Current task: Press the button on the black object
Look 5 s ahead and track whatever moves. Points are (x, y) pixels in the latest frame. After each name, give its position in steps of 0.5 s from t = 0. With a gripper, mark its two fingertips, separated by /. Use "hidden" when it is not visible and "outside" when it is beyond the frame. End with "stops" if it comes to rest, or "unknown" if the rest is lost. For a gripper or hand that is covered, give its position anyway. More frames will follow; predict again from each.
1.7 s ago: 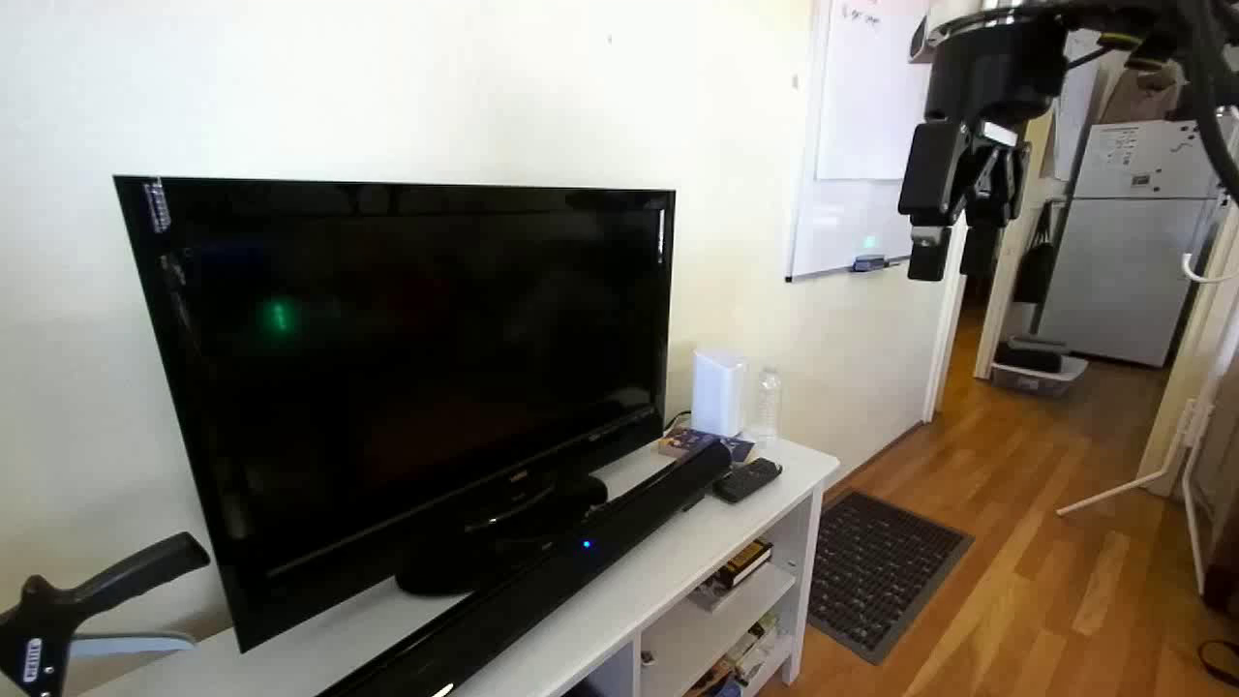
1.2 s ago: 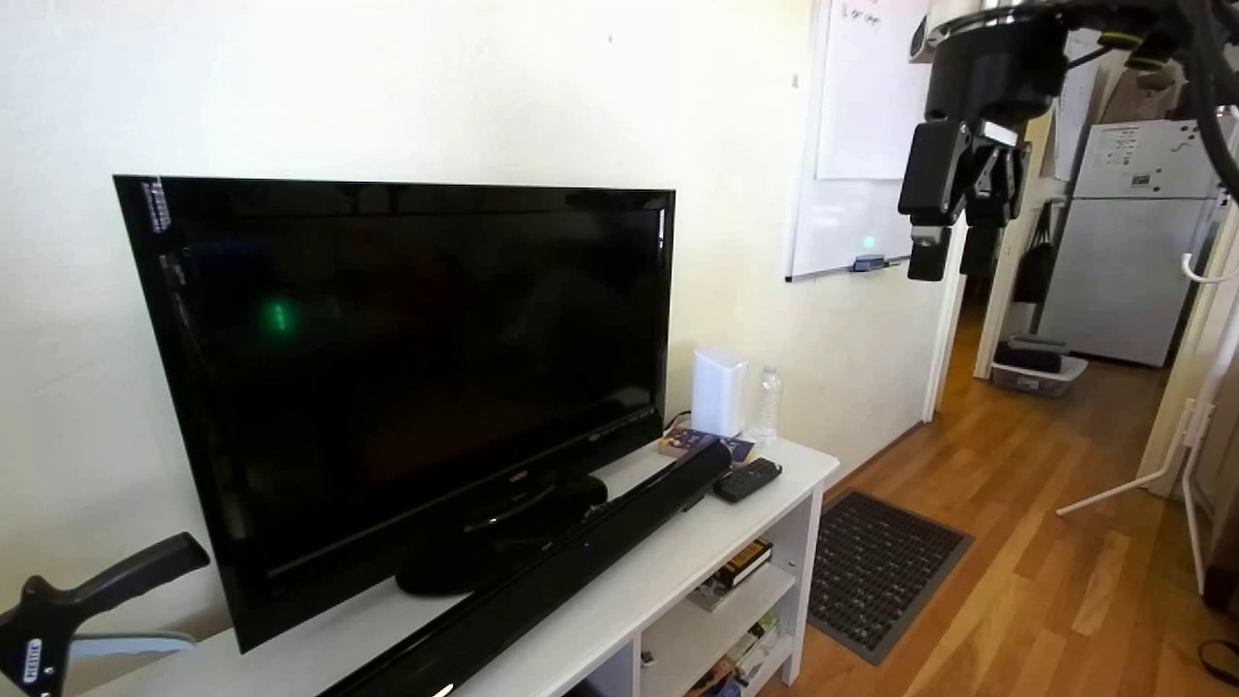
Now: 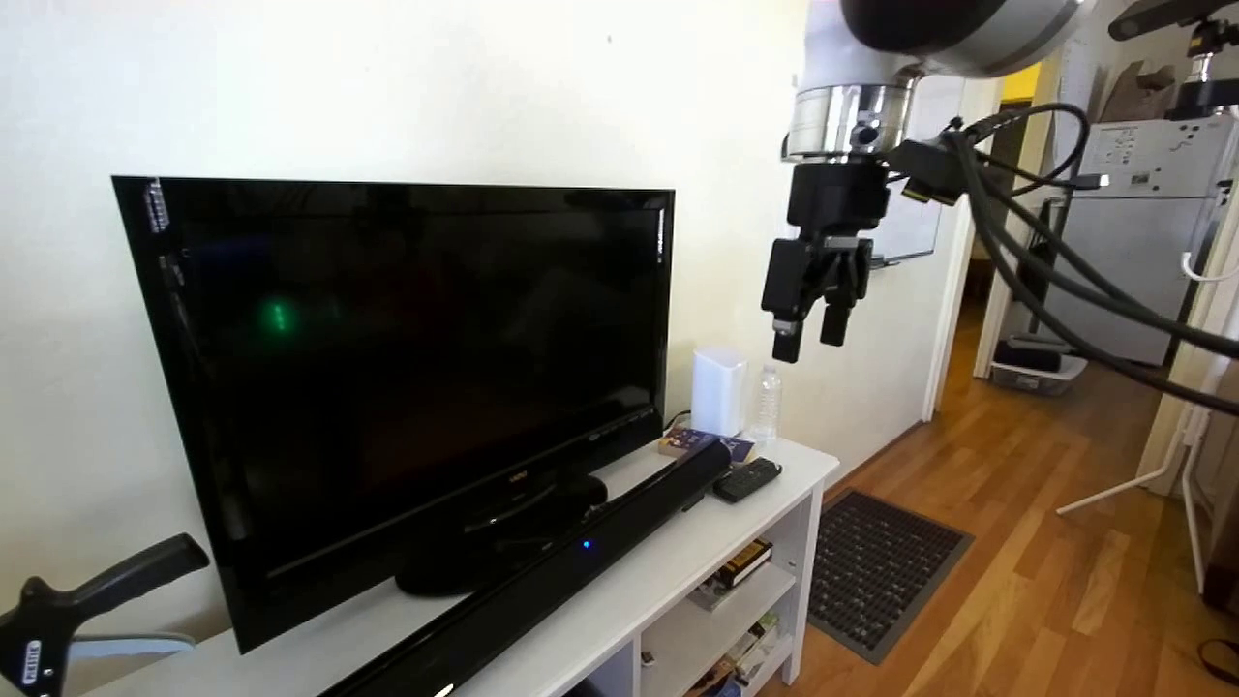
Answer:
gripper: (833, 342)/(788, 356) (741, 388)/(703, 408) (698, 427)/(663, 450) (703, 445)/(666, 468) (667, 498)/(631, 524) (618, 482)/(588, 503) (592, 491)/(581, 498) (582, 492)/(582, 492) (578, 499)/(577, 499) stops

